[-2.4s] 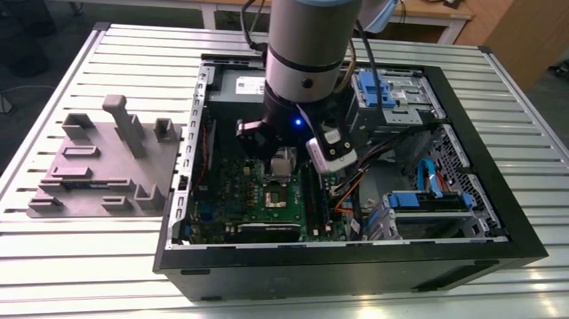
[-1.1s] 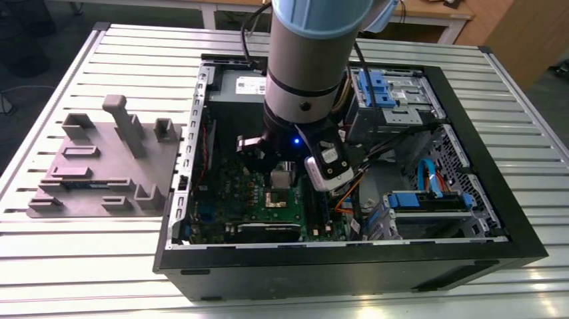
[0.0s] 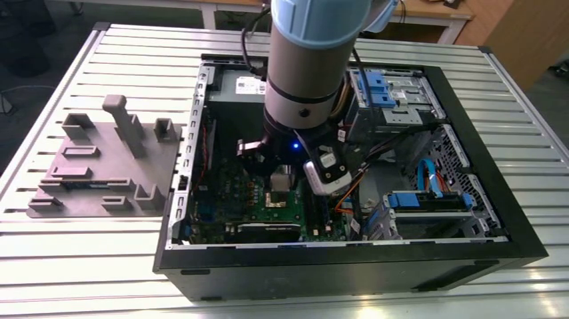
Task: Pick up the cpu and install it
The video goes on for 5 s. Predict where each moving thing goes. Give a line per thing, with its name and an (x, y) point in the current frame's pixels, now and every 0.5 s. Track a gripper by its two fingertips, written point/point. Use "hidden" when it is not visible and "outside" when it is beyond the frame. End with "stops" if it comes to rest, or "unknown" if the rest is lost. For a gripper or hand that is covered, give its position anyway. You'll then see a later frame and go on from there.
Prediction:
square silver CPU: (280, 183) (280, 185) (279, 188) (279, 189) (279, 190) (277, 191) stops
gripper: (293, 184)/(270, 184) (292, 187)/(270, 186) (292, 190)/(270, 189) (291, 191)/(270, 191) (291, 191)/(270, 191) (290, 192)/(268, 192) stops

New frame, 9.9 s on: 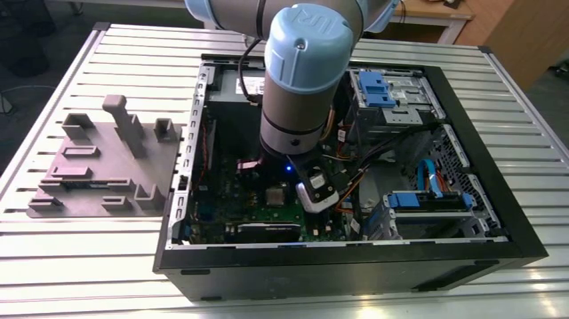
gripper: (290, 197)/(265, 196) (288, 197)/(266, 196) (288, 197)/(266, 196) (289, 196)/(266, 196) (291, 196)/(265, 195) (291, 193)/(265, 192) (285, 191)/(271, 190) (280, 190)/(276, 190) stops

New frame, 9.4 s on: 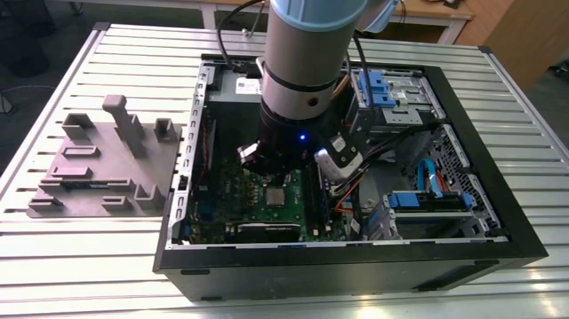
gripper: (279, 180)/(279, 180) (281, 178)/(281, 178) (289, 175)/(289, 175) (295, 171)/(295, 171) (297, 172)/(296, 172) stops

